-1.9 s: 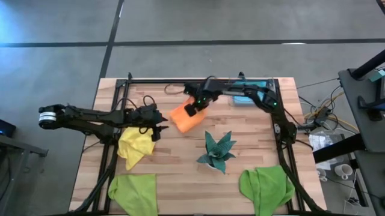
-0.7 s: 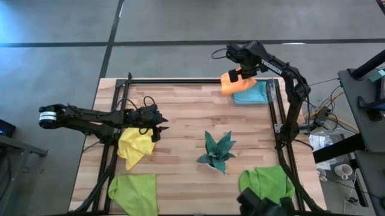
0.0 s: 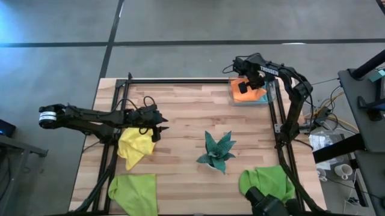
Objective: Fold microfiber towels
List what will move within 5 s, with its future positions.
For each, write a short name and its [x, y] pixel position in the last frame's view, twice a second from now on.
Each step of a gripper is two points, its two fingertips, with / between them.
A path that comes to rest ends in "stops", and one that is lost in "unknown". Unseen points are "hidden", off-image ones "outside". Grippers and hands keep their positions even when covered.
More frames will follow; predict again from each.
robot's left gripper: [168, 122]/[169, 127] [168, 122]/[169, 127] [168, 122]/[169, 127] [168, 122]/[169, 127] [168, 122]/[169, 127] [168, 121]/[169, 127] [168, 121]/[169, 127] [171, 119]/[172, 124] [165, 109]/[166, 115] [152, 114]/[153, 119] [155, 122]/[155, 128]
robot's right gripper: [259, 88]/[259, 88] [262, 91]/[264, 90] [259, 80]/[266, 78] [264, 78]/[264, 78] [260, 85]/[260, 85] [261, 80]/[261, 80] [263, 85]/[263, 85] [262, 80]/[262, 80] [240, 75]/[240, 75] [229, 111]/[229, 111] [230, 144]/[230, 144]

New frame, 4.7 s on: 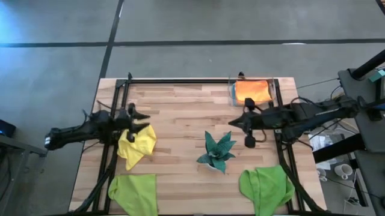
green towel: [266, 189] [266, 189] [266, 189] [266, 189] [266, 189] [262, 179] [252, 153] [241, 127] [217, 80] [198, 101] [195, 108]
robot's left gripper: [152, 118]/[152, 124] [156, 123]/[156, 129] [157, 125]/[157, 130] [158, 126]/[157, 131] [158, 126]/[158, 131] [158, 126]/[158, 131] [158, 126]/[158, 131] [158, 123]/[158, 128] [158, 114]/[159, 119] [168, 106]/[172, 114] [178, 106]/[182, 114]
robot's right gripper: [229, 124]/[229, 124] [232, 166]/[232, 166] [238, 213]/[238, 213] outside/[257, 215] outside outside [262, 170]/[262, 170] [246, 93]/[246, 93] [211, 48]/[211, 48] [193, 83]/[193, 83] [200, 97]/[200, 97]

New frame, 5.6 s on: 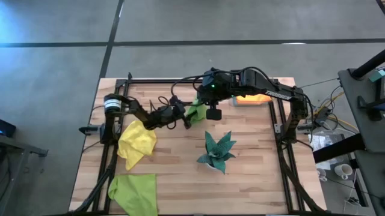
green towel: [196, 110] [197, 110] [196, 110] [190, 103] [181, 88] [180, 90] [181, 116] [181, 120] [182, 121] [183, 123] [185, 122]
robot's left gripper: [193, 103]/[197, 110] [194, 102]/[198, 110] [194, 104]/[195, 104] [171, 91]/[171, 91] [154, 75]/[154, 75] [151, 100]/[151, 100] [159, 137]/[159, 137] [156, 134]/[156, 139] [169, 111]/[170, 117] [166, 113]/[168, 118] [157, 113]/[159, 119]
robot's right gripper: [200, 101]/[200, 101] [201, 102]/[201, 102] [202, 102]/[202, 102] [204, 86]/[204, 86] [202, 66]/[202, 66] [207, 89]/[207, 89] [215, 124]/[215, 124] [213, 122]/[213, 116] [205, 118]/[206, 113] [205, 134]/[204, 128] [208, 126]/[208, 120]

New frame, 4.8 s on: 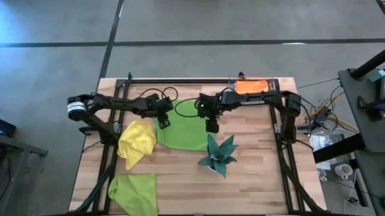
green towel: [183, 125] [187, 118] [187, 114] [188, 112] [188, 112] [187, 114] [187, 117] [188, 121] [192, 123] stops
potted succulent plant: [218, 157] [218, 157] [218, 157] [218, 157] [218, 157] [218, 157] [218, 157] [218, 157] [218, 157] [216, 163] [217, 175]
robot's left gripper: [163, 109]/[165, 114] [152, 121]/[153, 126] [164, 116]/[165, 122] [172, 136]/[171, 142] [161, 116]/[161, 121] [161, 129]/[161, 134] [167, 111]/[168, 117] [166, 118]/[167, 124] [166, 123]/[168, 129] [176, 149]/[175, 155] [174, 155]/[173, 161]
robot's right gripper: [206, 123]/[206, 116] [210, 109]/[210, 102] [203, 112]/[204, 106] [209, 118]/[208, 112] [206, 121]/[206, 115] [204, 108]/[202, 102] [201, 124]/[200, 118] [208, 137]/[207, 131] [216, 124]/[215, 118] [213, 146]/[211, 139] [217, 163]/[215, 156]

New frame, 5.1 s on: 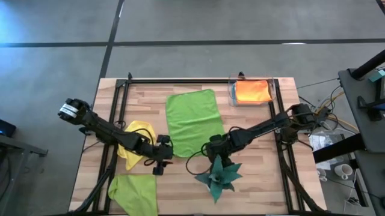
green towel: [195, 122] [195, 122] [195, 122] [195, 122] [195, 123] [193, 124] [192, 125] [190, 122] [190, 119] [191, 117] [190, 115]
robot's left gripper: [174, 155]/[173, 162] [175, 155]/[174, 162] [174, 155]/[173, 162] [177, 155]/[176, 161] [178, 153]/[177, 159] [179, 156]/[179, 157] [176, 161]/[176, 161] [169, 133]/[169, 133] [168, 120]/[168, 120] [166, 109]/[166, 109] [166, 108]/[166, 108]
robot's right gripper: [218, 162]/[215, 156] [222, 149]/[220, 142] [225, 147]/[222, 140] [226, 147]/[223, 142] [224, 146]/[222, 142] [223, 144]/[222, 144] [224, 147]/[224, 147] [213, 123]/[213, 123] [212, 106]/[212, 106] [210, 100]/[210, 100] [207, 94]/[207, 94]

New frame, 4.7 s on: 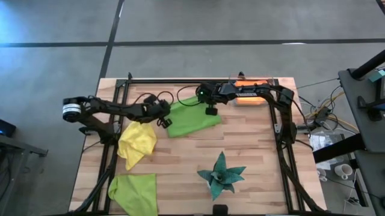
green towel: [190, 116] [190, 114] [190, 113] [189, 113] [189, 113] [189, 113] [191, 119] [191, 118] [199, 114] [199, 114] [196, 116]
robot's left gripper: [166, 109]/[166, 109] [165, 108]/[165, 108] [163, 106]/[163, 106] [162, 103]/[163, 104] [153, 99]/[157, 103] [172, 118]/[174, 123] [182, 126]/[184, 132] [175, 116]/[177, 121] [180, 119]/[182, 124] [188, 114]/[189, 118] [184, 128]/[184, 131]
robot's right gripper: [209, 98]/[209, 98] [207, 92]/[207, 92] [205, 89]/[205, 89] [204, 91]/[204, 89] [203, 101]/[204, 94] [206, 120]/[207, 114] [212, 104]/[212, 98] [201, 112]/[202, 106] [208, 99]/[207, 93] [204, 128]/[203, 122] [207, 138]/[205, 132]

